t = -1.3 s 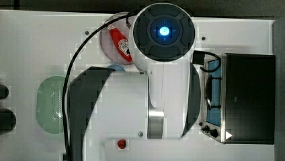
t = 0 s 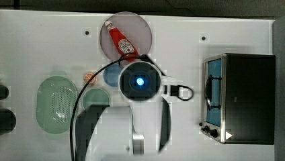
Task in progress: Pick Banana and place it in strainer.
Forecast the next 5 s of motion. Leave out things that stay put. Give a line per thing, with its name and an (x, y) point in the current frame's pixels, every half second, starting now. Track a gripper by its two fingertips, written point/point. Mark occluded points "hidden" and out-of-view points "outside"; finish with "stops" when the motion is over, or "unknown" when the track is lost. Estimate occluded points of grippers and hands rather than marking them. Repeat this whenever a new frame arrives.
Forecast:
peeled yellow banana: hidden hidden (134, 97) (132, 98) (132, 99) (125, 102) (96, 110) (67, 118) (44, 126) (37, 128) (64, 112)
gripper: (150, 102)/(134, 83) (149, 104)/(135, 89) (148, 98)/(134, 86) (145, 105)/(134, 96) (138, 97)/(132, 93) (148, 102)/(142, 96) (156, 97)/(147, 88) (101, 96)/(90, 88) (33, 128)/(24, 122) (35, 126)/(25, 115) (52, 116)/(40, 97)

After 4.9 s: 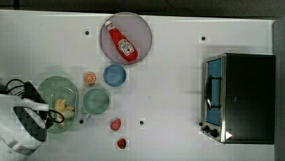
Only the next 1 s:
gripper: (49, 119)/(36, 101) (61, 105)/(48, 85) (127, 100)/(110, 72)

